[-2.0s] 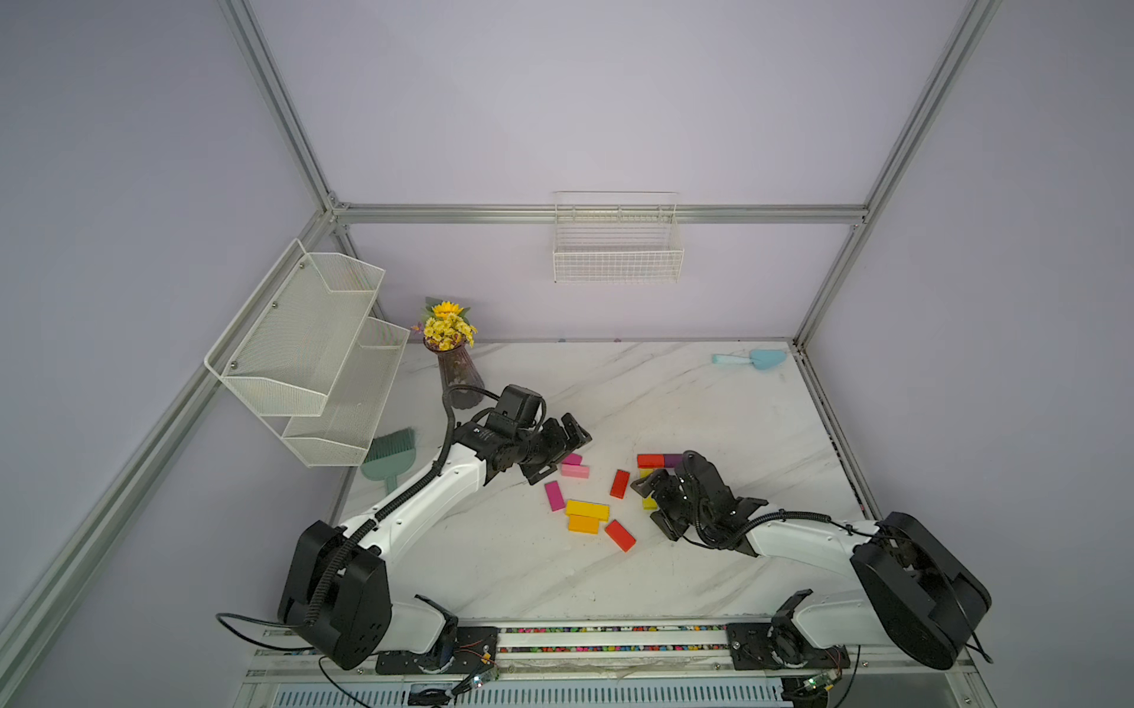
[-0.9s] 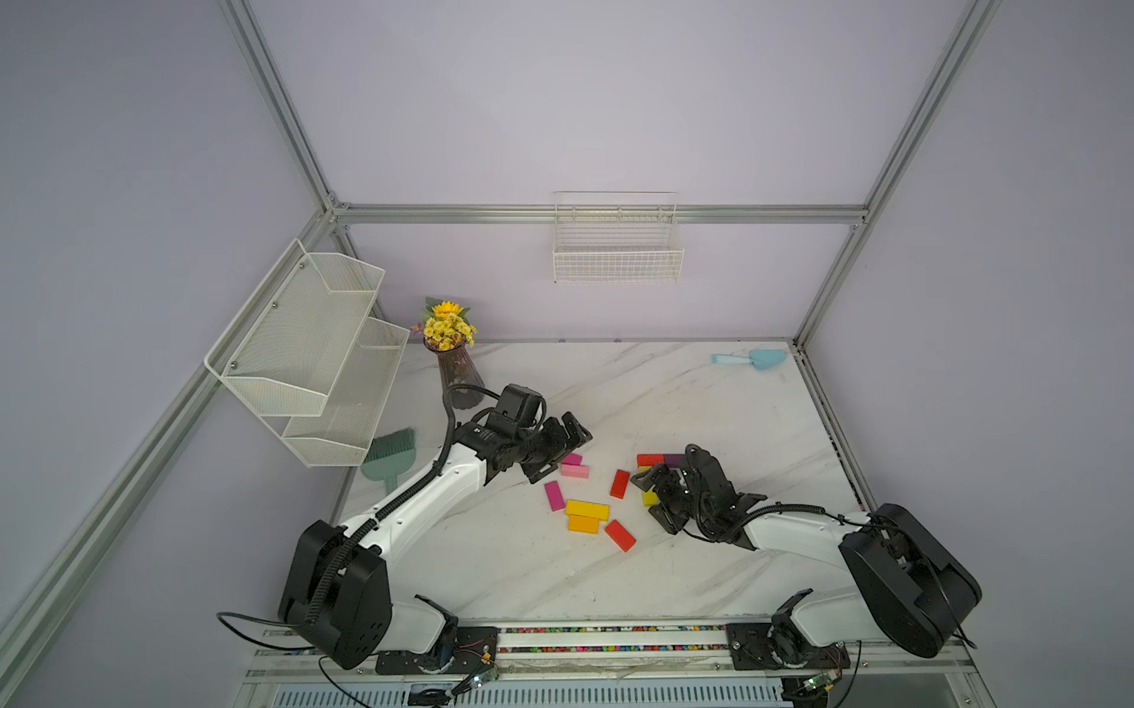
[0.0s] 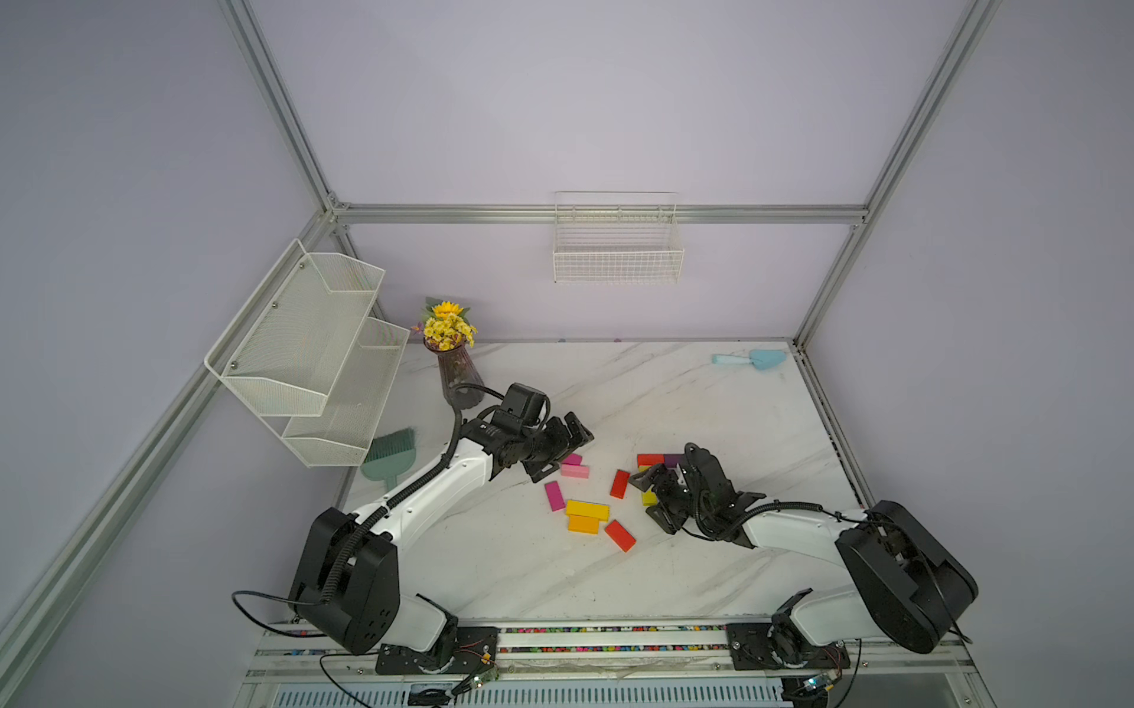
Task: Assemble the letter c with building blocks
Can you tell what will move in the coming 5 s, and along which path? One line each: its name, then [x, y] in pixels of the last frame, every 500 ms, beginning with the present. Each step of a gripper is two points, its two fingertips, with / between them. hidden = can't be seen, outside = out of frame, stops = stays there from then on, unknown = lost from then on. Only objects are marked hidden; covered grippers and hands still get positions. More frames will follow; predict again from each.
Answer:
robot's left gripper: [560, 464]/[593, 437] [561, 458]/[594, 431] [558, 456]/[591, 429] [531, 454]/[561, 423] [527, 452]/[556, 421] [533, 453]/[562, 422] [546, 456]/[575, 426] [554, 457]/[584, 429] stops
robot's right gripper: [630, 481]/[646, 511] [619, 491]/[646, 507] [613, 525]/[642, 524] [612, 544]/[636, 537] [615, 544]/[627, 540] [646, 542]/[659, 543] [673, 537]/[687, 542] [673, 533]/[686, 539] [659, 534]/[685, 546] [635, 521]/[659, 532] [638, 501]/[667, 513]

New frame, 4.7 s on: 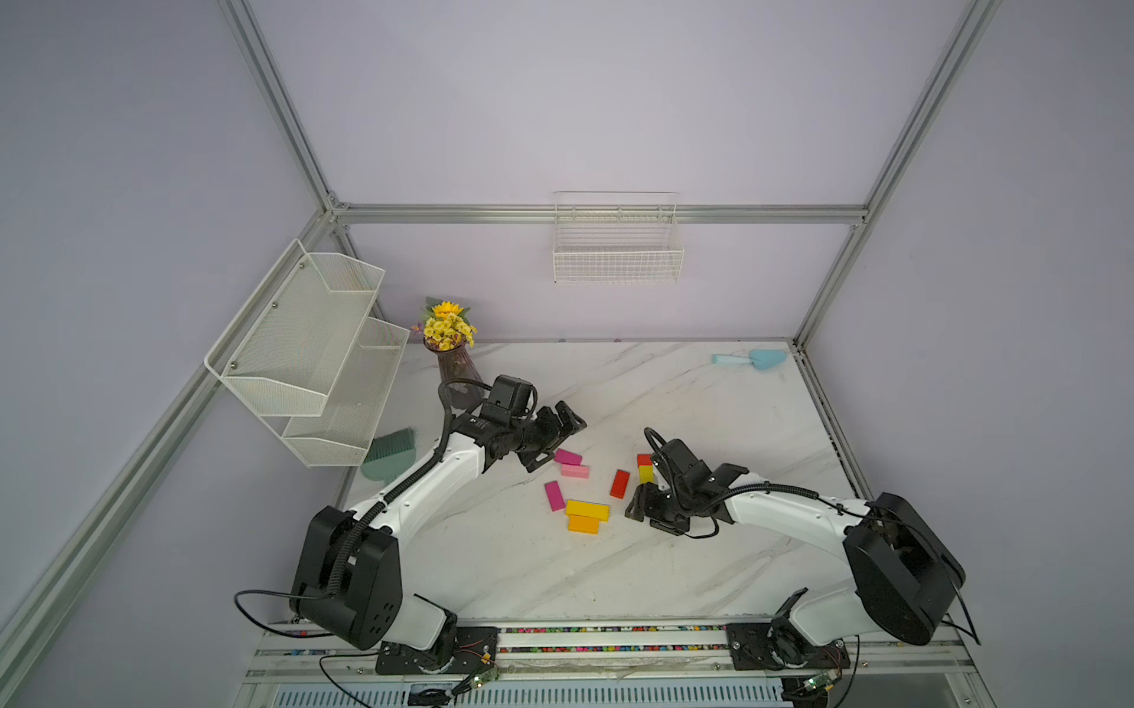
robot's right gripper: [626, 514]/[650, 524] [653, 507]/[686, 520] [658, 513]/[693, 527] [655, 513]/[689, 527] [655, 515]/[683, 525] [649, 514]/[675, 519] [641, 515]/[668, 517] stops

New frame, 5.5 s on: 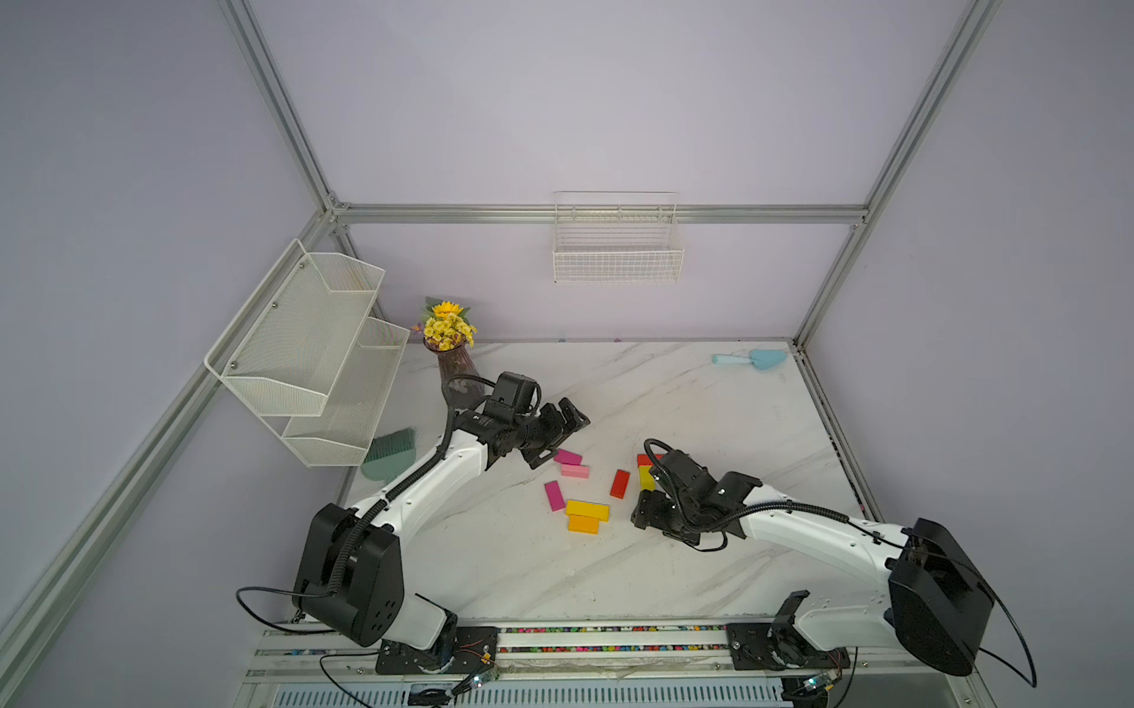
robot's left gripper: [558, 450]/[589, 422] [557, 453]/[588, 425] [557, 453]/[588, 425] [558, 451]/[588, 423] [558, 451]/[589, 423] [558, 451]/[589, 423] [559, 451]/[589, 422] [562, 452]/[593, 424] [597, 474]/[632, 449] [621, 499]/[658, 475] [633, 508]/[669, 486]
robot's right gripper: [632, 518]/[666, 531] [625, 533]/[655, 551] [623, 522]/[651, 543] [627, 509]/[654, 532] [629, 504]/[655, 528] [629, 502]/[654, 526] [629, 500]/[654, 524] [630, 494]/[653, 518] [664, 480]/[686, 508] [685, 488]/[705, 517] [691, 488]/[710, 519]

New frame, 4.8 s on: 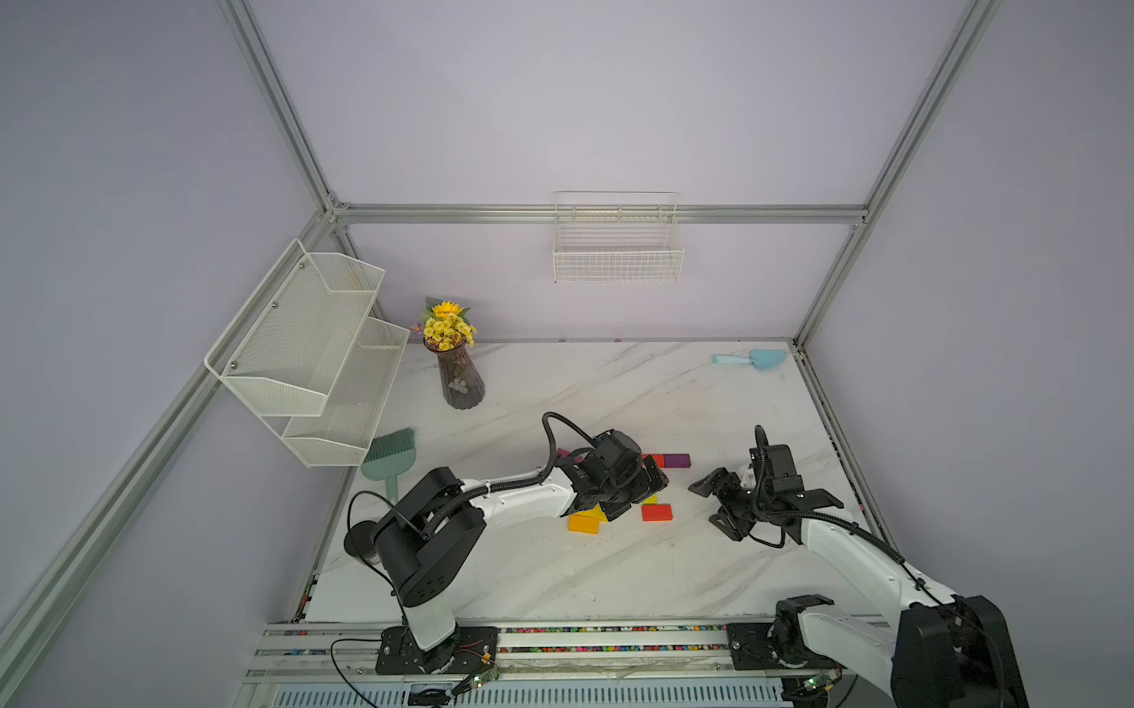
robot's left gripper: [632, 503]/[667, 480] [638, 506]/[673, 483] [640, 509]/[675, 486] [644, 507]/[678, 483] [641, 506]/[676, 483] [591, 472]/[627, 448] [512, 470]/[547, 442] [491, 480]/[525, 450] [500, 488]/[533, 458] [503, 484]/[535, 454] [509, 481]/[540, 451]
robot's right gripper: [691, 488]/[709, 518] [691, 488]/[709, 519] [691, 490]/[709, 520] [690, 490]/[709, 521] [690, 485]/[709, 515] [672, 465]/[693, 489] [605, 470]/[630, 484] [592, 476]/[618, 484] [598, 479]/[625, 487] [599, 484]/[625, 491] [605, 485]/[618, 488]

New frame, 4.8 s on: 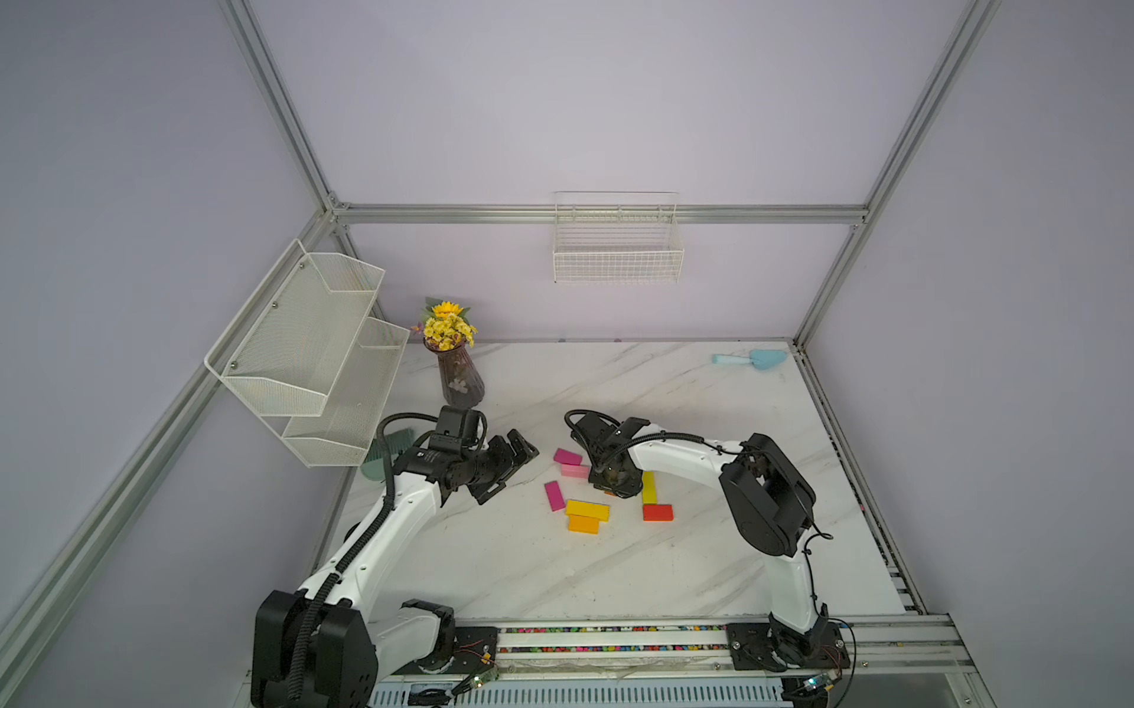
robot's left gripper: [506, 482]/[537, 452] [511, 477]/[540, 446] [540, 475]/[568, 445] [571, 477]/[603, 450] [573, 477]/[605, 450] [577, 474]/[608, 447] [578, 474]/[610, 448] [580, 475]/[612, 449] [580, 476]/[612, 450] [590, 478]/[623, 453] [604, 482]/[638, 456]
robot's right gripper: [606, 485]/[619, 488] [611, 470]/[624, 475] [691, 500]/[703, 509] [698, 517]/[709, 526] [694, 518]/[705, 527] [687, 511]/[703, 524] [678, 507]/[700, 528] [664, 499]/[684, 520] [677, 472]/[696, 493] [670, 473]/[690, 491] [668, 478]/[689, 494]

